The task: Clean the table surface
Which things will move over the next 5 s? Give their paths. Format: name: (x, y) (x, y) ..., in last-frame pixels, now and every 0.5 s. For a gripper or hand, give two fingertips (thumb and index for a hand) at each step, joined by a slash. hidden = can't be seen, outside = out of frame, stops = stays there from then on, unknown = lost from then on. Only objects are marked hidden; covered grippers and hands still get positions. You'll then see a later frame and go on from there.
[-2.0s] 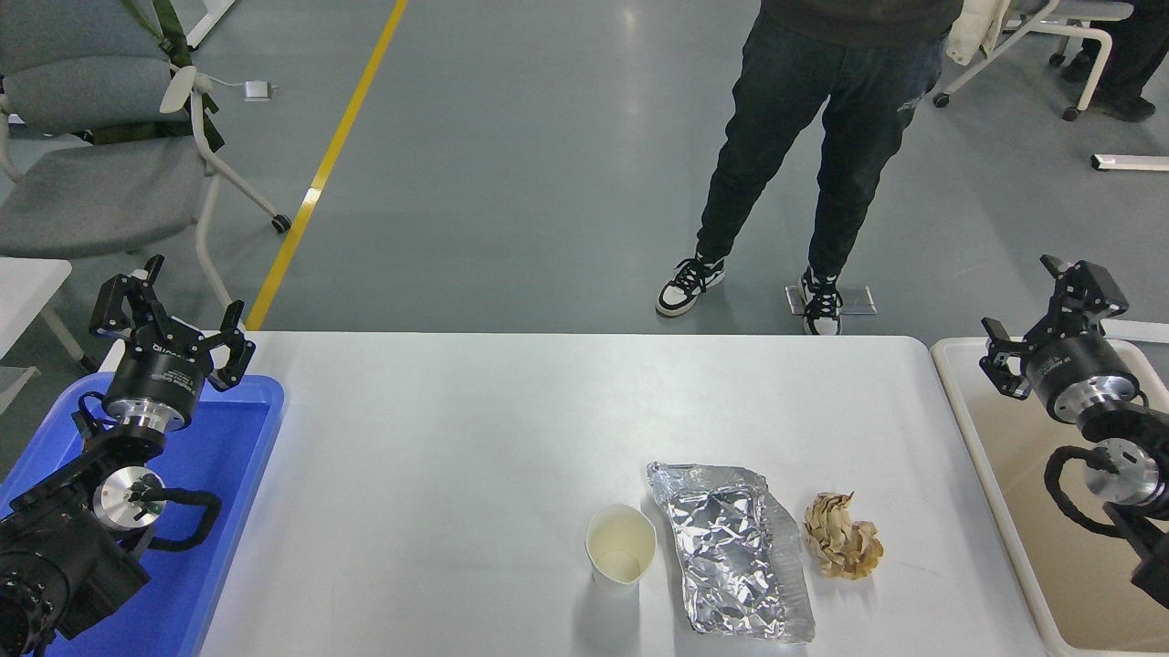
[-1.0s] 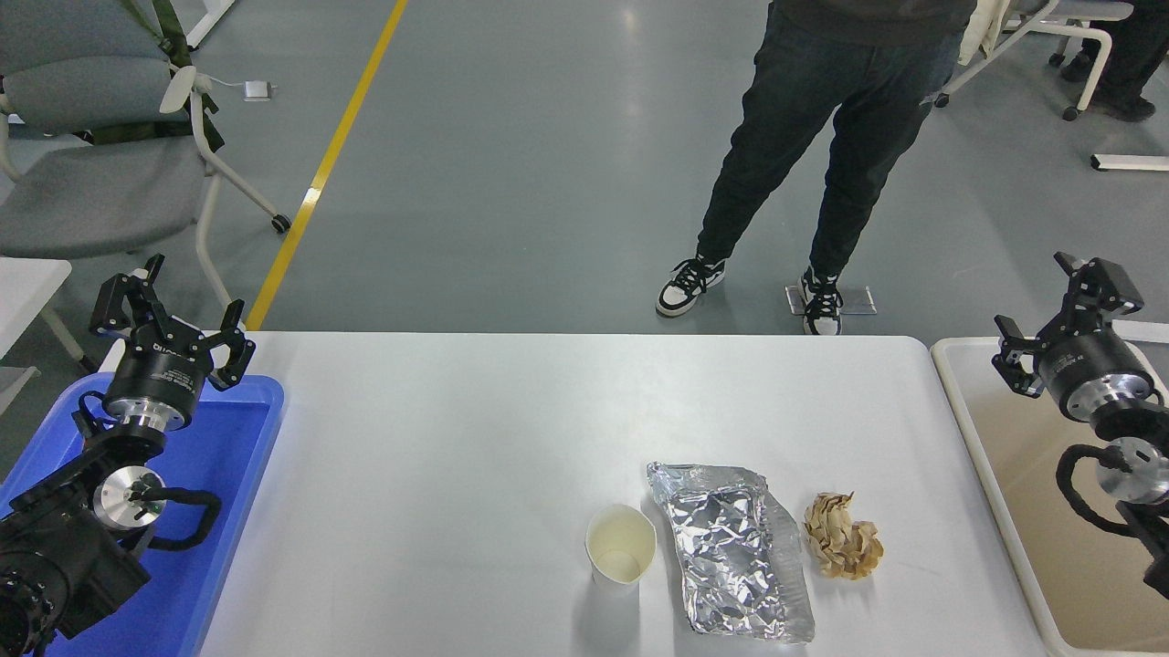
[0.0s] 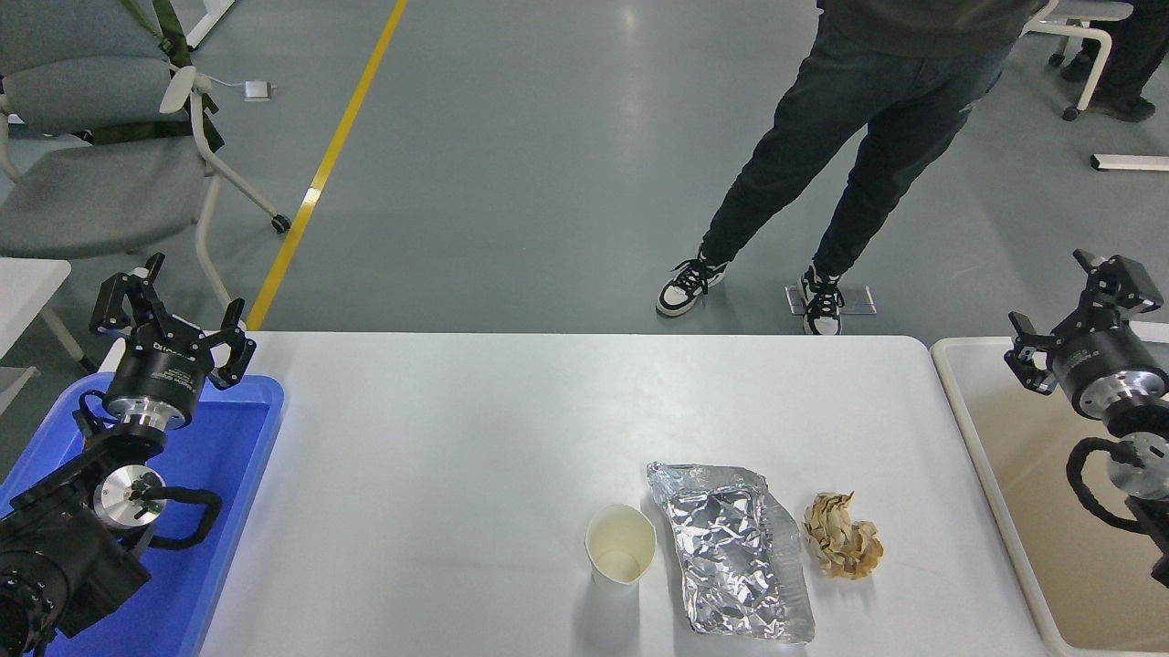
white paper cup: (619, 553) (619, 553) (619, 553) (619, 553) (619, 553) (619, 553) (619, 553) (618, 555) (614, 551) (627, 489) (662, 393)
robot's right gripper: (1086, 250)/(1023, 306) (1081, 211)/(1018, 274) (945, 161)/(926, 240) (760, 256)/(796, 315) (622, 421)/(697, 439) (630, 515)/(709, 504) (614, 547)/(691, 531) (637, 550)/(639, 549) (628, 564)/(628, 564) (642, 496)/(642, 496) (678, 372)/(678, 372)

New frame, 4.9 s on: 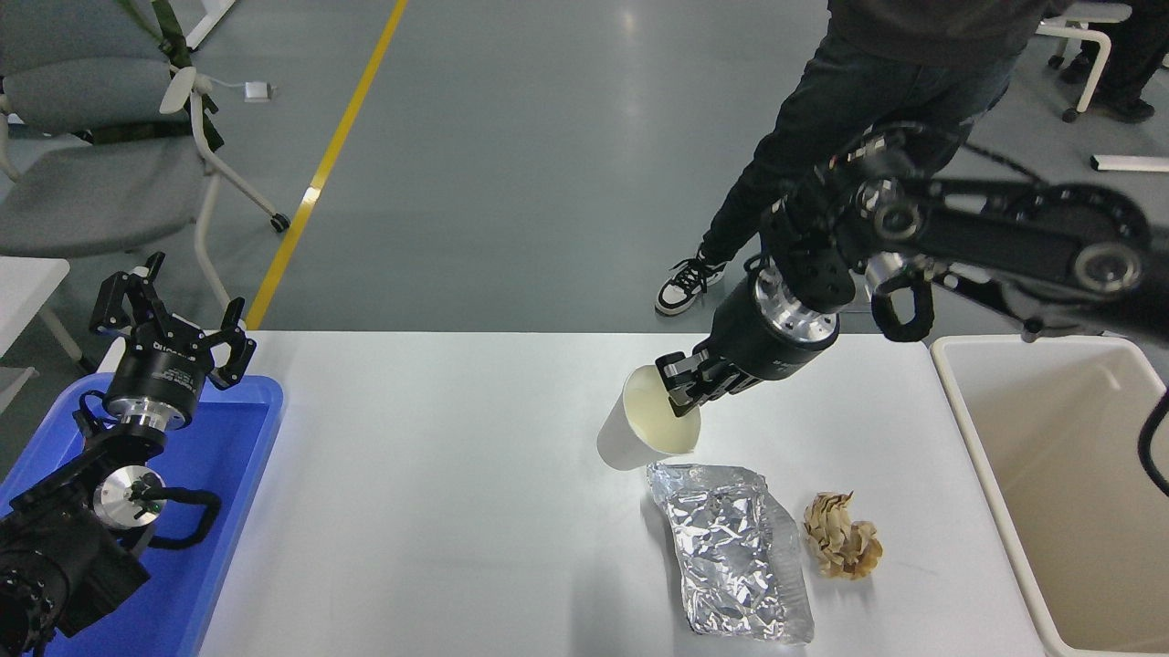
white paper cup: (648, 418) (706, 315) (914, 292) (1109, 289) (1162, 383) hidden (1151, 497) (1142, 500) hidden hidden hidden
robot's right gripper: (670, 403)/(670, 403) (727, 314)/(727, 314) (927, 297)/(927, 297) (1149, 301)/(1149, 301) outside outside outside outside (1158, 475)/outside (1162, 471)/outside (1110, 426)/(1082, 493)

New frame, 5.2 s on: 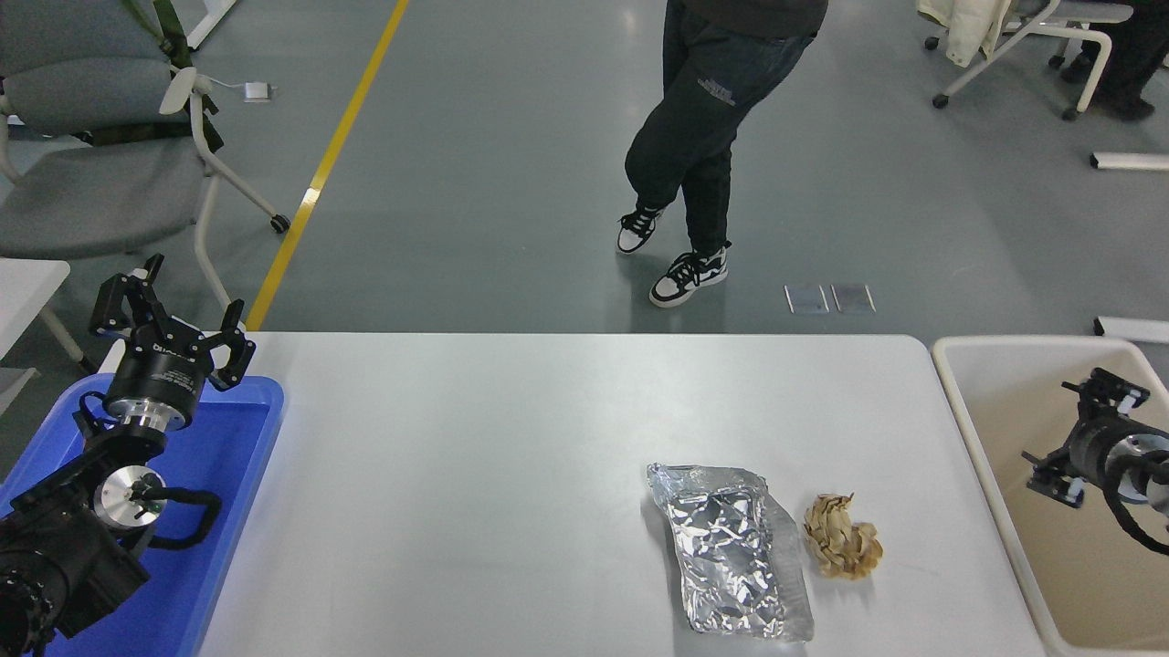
right hand: outside outside outside outside outside (800, 91)/(809, 100) (797, 89)/(807, 99) (807, 86)/(820, 97) (851, 81)/(862, 88) (895, 91)/(904, 100) outside
robot's right gripper: (1066, 373)/(1024, 435) (1082, 270)/(1003, 321) (1070, 267)/(990, 315) (1032, 260)/(960, 311) (870, 225)/(846, 295) (709, 264)/(750, 314) (669, 366)/(735, 356) (702, 428)/(764, 398) (709, 485)/(769, 455) (718, 512)/(773, 488) (747, 507)/(747, 507)

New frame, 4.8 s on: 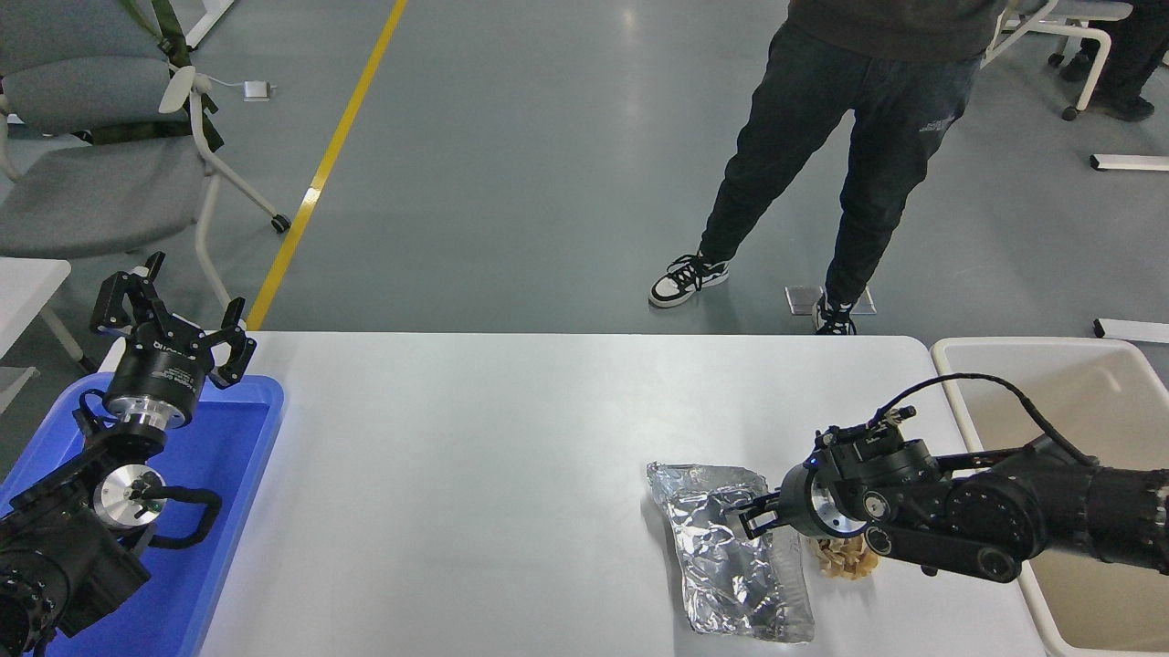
silver foil bag: (732, 551) (731, 537) (723, 515) (722, 438) (807, 363) (1006, 331) (1115, 360) (1135, 424) (1119, 451) (1110, 456) (1113, 505)
robot's right gripper: (745, 510)/(746, 510) (751, 488)/(751, 488) (741, 467)/(741, 467) (736, 382)/(736, 382) (811, 295)/(811, 295) (1023, 274)/(1023, 274) outside outside outside outside outside

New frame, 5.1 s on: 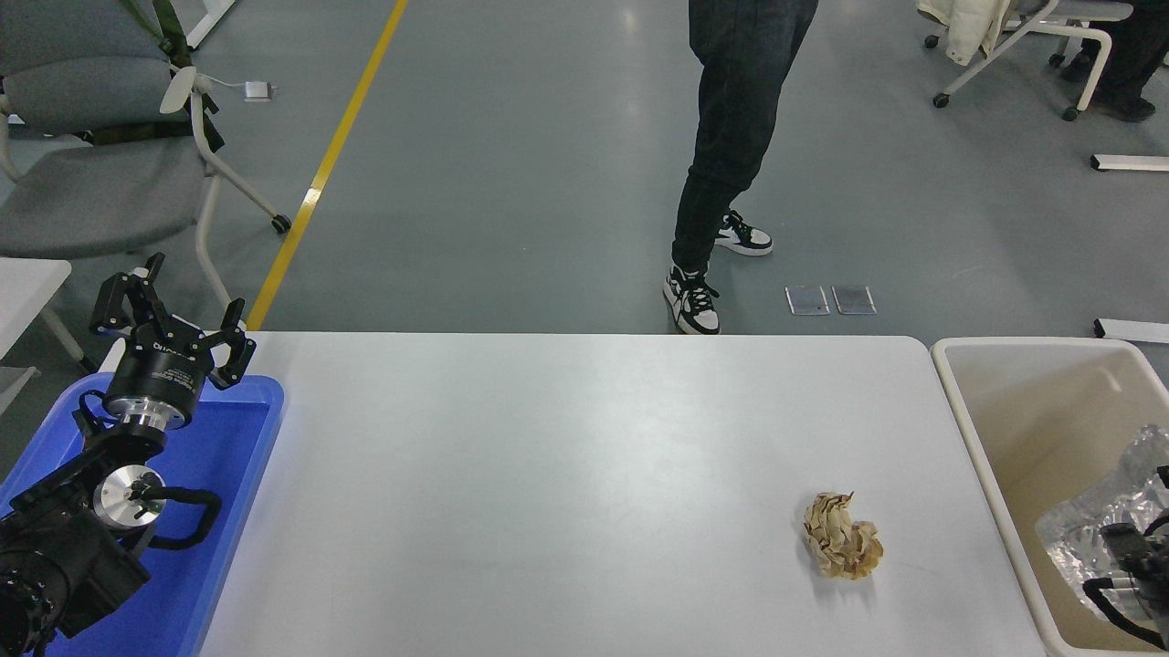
robot's right gripper: outside outside outside (1110, 369)/(1070, 432) (1079, 251)/(1000, 301) (1047, 247)/(965, 294) (990, 243)/(920, 294) (881, 220)/(856, 288) (787, 328)/(821, 383) (780, 457)/(847, 467) (784, 517)/(853, 514)

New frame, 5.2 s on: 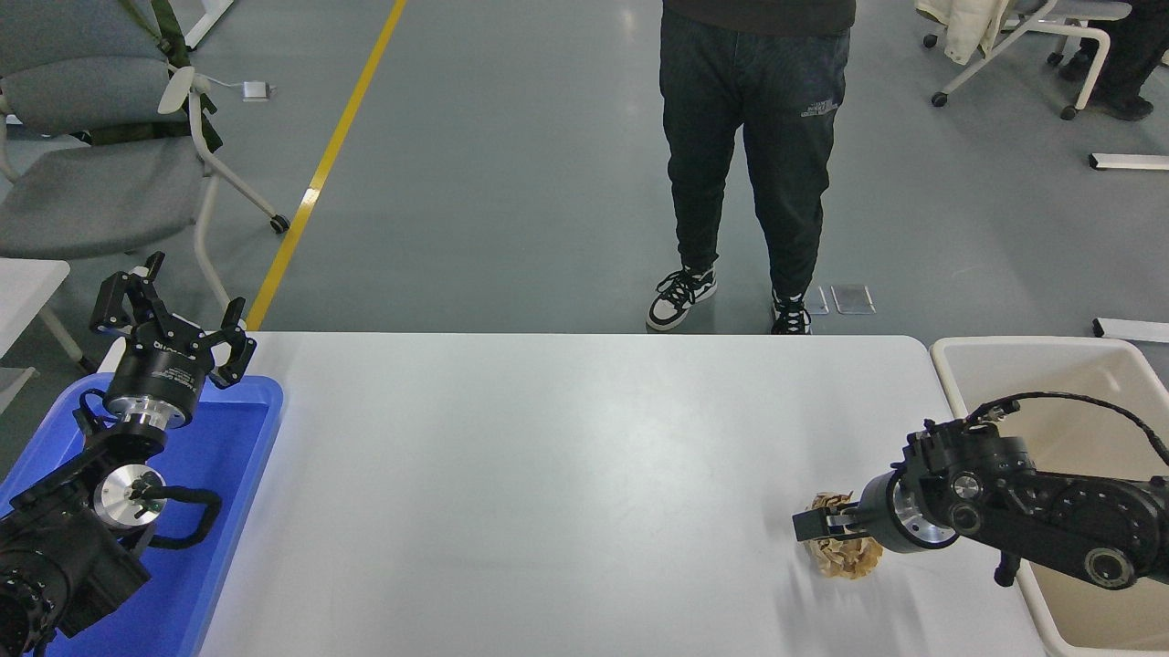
crumpled brown paper: (842, 538) (841, 541) (837, 541) (834, 523) (855, 450) (906, 336) (989, 256) (1110, 279) hidden hidden (1145, 469)
right hand: outside outside (886, 43)/(893, 52) (890, 91)/(898, 97) (853, 99)/(864, 108) (823, 94)/(834, 100) (814, 95)/(824, 100) (808, 89)/(818, 95) (811, 58)/(820, 65) outside outside
robot's right gripper: (794, 530)/(863, 526) (802, 533)/(871, 530) (801, 547)/(841, 545) (821, 552)/(821, 552) (833, 490)/(833, 490) (874, 348)/(874, 348) (948, 276)/(948, 276) (1107, 275)/(1107, 275) outside outside (1141, 464)/(1141, 464)

